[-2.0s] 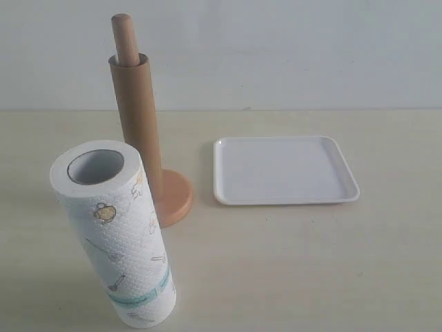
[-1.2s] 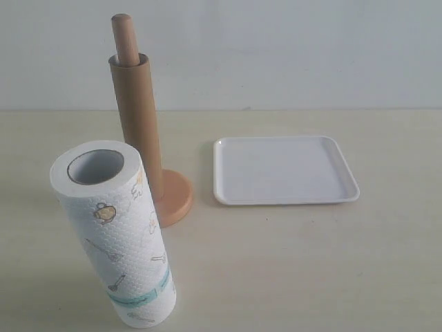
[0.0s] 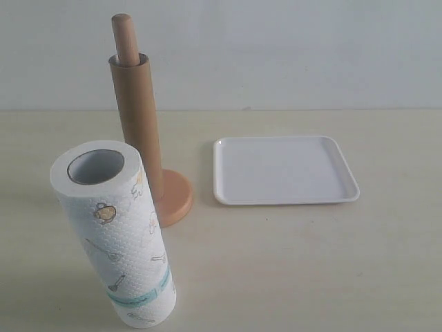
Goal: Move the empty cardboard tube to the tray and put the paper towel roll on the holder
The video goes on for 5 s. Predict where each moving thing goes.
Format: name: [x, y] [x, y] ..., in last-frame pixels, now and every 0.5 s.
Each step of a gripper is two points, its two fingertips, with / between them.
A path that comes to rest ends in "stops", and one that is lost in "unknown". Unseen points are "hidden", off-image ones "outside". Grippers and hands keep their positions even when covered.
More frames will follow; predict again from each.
robot's right gripper: outside [393, 90]/[393, 90] [268, 90]/[268, 90] [219, 100]/[231, 87] [173, 93]/[203, 71] [147, 104]/[183, 80] [139, 110]/[176, 82] [133, 109]/[172, 79] [115, 109]/[155, 81] [108, 118]/[147, 90] [115, 118]/[140, 99]

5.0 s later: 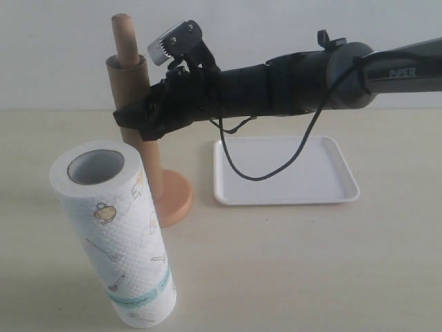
brown cardboard tube: [137, 127] [135, 128] [135, 102] [134, 69] [133, 36] [129, 21] [125, 10] [120, 0] hidden [227, 0] [283, 2]
robot's right gripper: [115, 118]/[140, 99] [114, 119]/[134, 99] [113, 91]/[134, 70] [103, 46]/[127, 23] outside outside outside outside outside outside outside

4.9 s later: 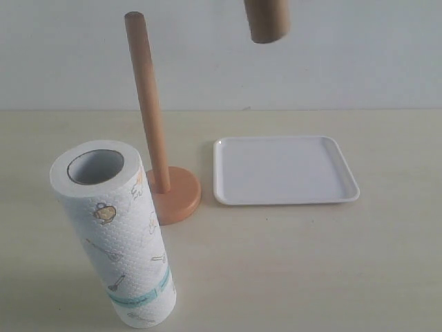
brown cardboard tube: [265, 0] [352, 12] [340, 64] [301, 113] [290, 141] [279, 155] stops
robot's right gripper: outside outside [299, 58]/[314, 31] [270, 121]/[272, 93] [261, 153]/[258, 127] [249, 170]/[246, 145] [247, 169]/[246, 143] [249, 174]/[249, 143] [257, 155]/[259, 124] [300, 139]/[302, 131] [359, 168]/[359, 168]

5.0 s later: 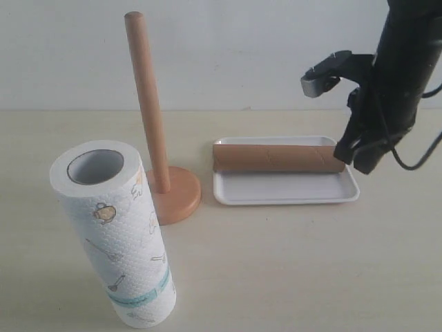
robot's right gripper: [359, 168]/[359, 168] [368, 188]/[369, 188] [341, 184]/[341, 184] [380, 125]/[380, 125] outside outside outside outside stops

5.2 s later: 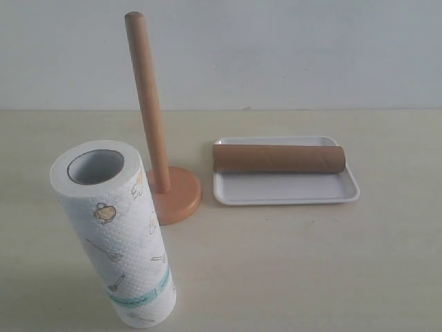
robot's left gripper: outside outside outside/[14, 205] outside/[30, 247] outside/[34, 244] [9, 188]/[57, 251] [60, 213]/[93, 270] [73, 199]/[98, 248] [67, 196]/[95, 242] [66, 196]/[97, 243] [64, 186]/[100, 241]

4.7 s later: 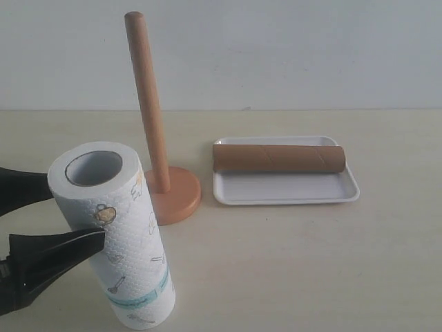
printed white paper towel roll: [116, 233] [115, 231] [122, 232] [121, 231] [121, 230] [120, 230] [122, 228] [123, 227] [120, 222] [116, 214] [82, 100]
robot's left gripper: [64, 186]/[99, 240] [63, 182]/[100, 233] [84, 182]/[113, 232] [83, 179]/[115, 231] [84, 178]/[115, 232] [91, 182]/[120, 230] [104, 185]/[129, 227] [113, 183]/[134, 223] [116, 186]/[135, 223] [114, 179]/[131, 213] [57, 76]/[88, 101]

